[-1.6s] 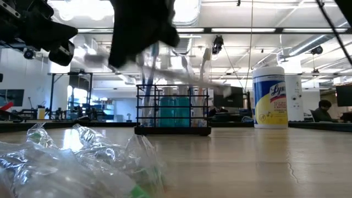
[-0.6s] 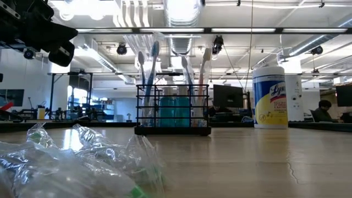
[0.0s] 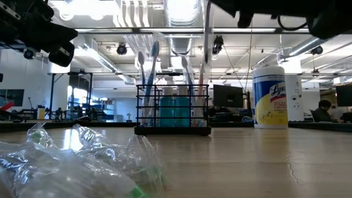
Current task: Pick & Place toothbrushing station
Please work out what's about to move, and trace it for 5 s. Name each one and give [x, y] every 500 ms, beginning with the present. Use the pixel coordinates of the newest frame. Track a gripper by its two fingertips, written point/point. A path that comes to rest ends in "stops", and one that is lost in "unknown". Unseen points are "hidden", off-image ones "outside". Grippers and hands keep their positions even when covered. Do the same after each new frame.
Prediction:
wrapped purple toothbrush: [207, 23] [202, 48] [196, 74] [194, 84] stops
wrapped green and white toothbrush: [114, 154] [114, 154] [114, 154] [114, 154] [114, 154] [114, 154] [114, 154] [114, 154] [115, 154] [119, 153] [121, 117]
wrapped green and white toothbrush: [85, 166] [85, 166] [85, 166] [85, 166] [85, 166] [85, 166] [85, 166] [85, 166] [85, 166] [87, 166] [98, 167]
robot's right gripper: outside [191, 32]/[191, 32] [189, 60]/[189, 60] [187, 66]/[188, 67] [187, 50]/[194, 53] outside/[191, 5] [137, 3]/[144, 13] [98, 85]/[113, 91] [89, 130]/[110, 132] [95, 154]/[112, 153] [94, 124]/[95, 124]

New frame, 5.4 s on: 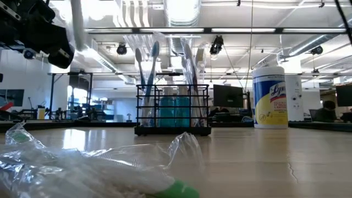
wrapped green and white toothbrush: [76, 10] [91, 15] [105, 20] [120, 25] [121, 26] [122, 26] [121, 27] [109, 20] [110, 23] [126, 39] [141, 55]
robot's left gripper: [75, 42]/[74, 41] [66, 33]/[61, 29] [88, 23]/[67, 5] [104, 26]/[88, 10] [124, 22]/[115, 7] [132, 19]/[124, 6] [125, 10]/[124, 8] outside outside [137, 28]/[136, 27] [147, 49]/[147, 49]

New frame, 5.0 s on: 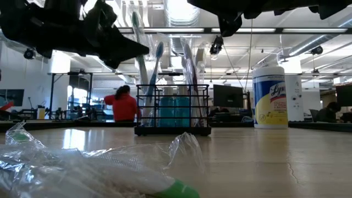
wrapped green and white toothbrush: [141, 55] [147, 84] [147, 84] [146, 79] [148, 84] stops
wrapped blue toothbrush: [152, 83] [152, 83] [152, 83] [151, 75] [152, 77] stops
robot's left gripper: [147, 49]/[147, 49] [154, 79]/[154, 79] [154, 82]/[155, 81] [154, 77]/[152, 74] [153, 66]/[151, 59] [148, 45]/[143, 33] [137, 44]/[127, 34] [131, 13]/[127, 10] [160, 21]/[152, 21] [167, 29]/[163, 32] [167, 25]/[165, 28]

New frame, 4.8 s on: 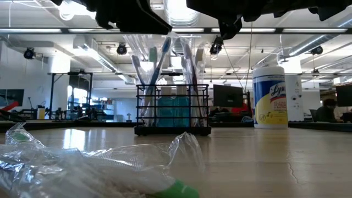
wrapped blue toothbrush: [155, 79] [153, 78] [153, 78] [154, 74] [147, 68] [147, 76] [147, 81] stops
robot's left gripper: [167, 27]/[164, 30] [166, 29]/[162, 31] [165, 29]/[163, 30] [165, 23]/[165, 23] [151, 15]/[151, 15] [141, 32]/[141, 32] [137, 16]/[135, 12] [86, 3]/outside [66, 25]/[66, 24] [65, 26]/[65, 26] [60, 34]/[60, 34]
robot's right gripper: [186, 3]/[186, 3] [186, 3]/[186, 3] [185, 2]/[185, 2] [185, 2]/[185, 2] [185, 2]/[185, 2] [185, 2]/[185, 2] [185, 2]/[185, 2] [184, 6]/[184, 6] [174, 15]/[174, 15] outside [33, 65]/[38, 67]

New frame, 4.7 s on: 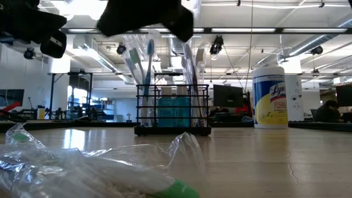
wrapped green and white toothbrush: [103, 167] [105, 167] [106, 167] [112, 149] hidden hidden [102, 32] [100, 22] [100, 17] stops
robot's left gripper: [65, 27]/[64, 26] [59, 35]/[58, 35] [57, 35]/[56, 34] [58, 34]/[57, 33] [59, 29]/[57, 28] [63, 34]/[51, 28] [79, 36]/[64, 27] [88, 24]/[73, 11] [100, 22]/[88, 11] [104, 12]/outside [106, 8]/outside
robot's right gripper: [105, 28]/[105, 29] [30, 93]/[50, 99] [23, 138]/[60, 143] [52, 145]/[58, 145] outside outside outside outside outside outside outside

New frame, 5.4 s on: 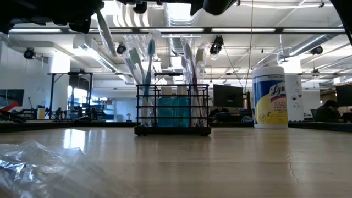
wrapped green and white toothbrush: [102, 20] [98, 8] [110, 29] [134, 46] [147, 64] [149, 74] [147, 88] [146, 93] stops
robot's left gripper: [100, 1]/[99, 0] outside [114, 28]/[114, 27] [138, 41]/[138, 41] [153, 59]/[152, 59] [155, 70]/[154, 69] [151, 54]/[150, 52] [157, 55]/[157, 55] [161, 72]/[161, 72] [160, 61]/[159, 59] [137, 22]/[131, 14]

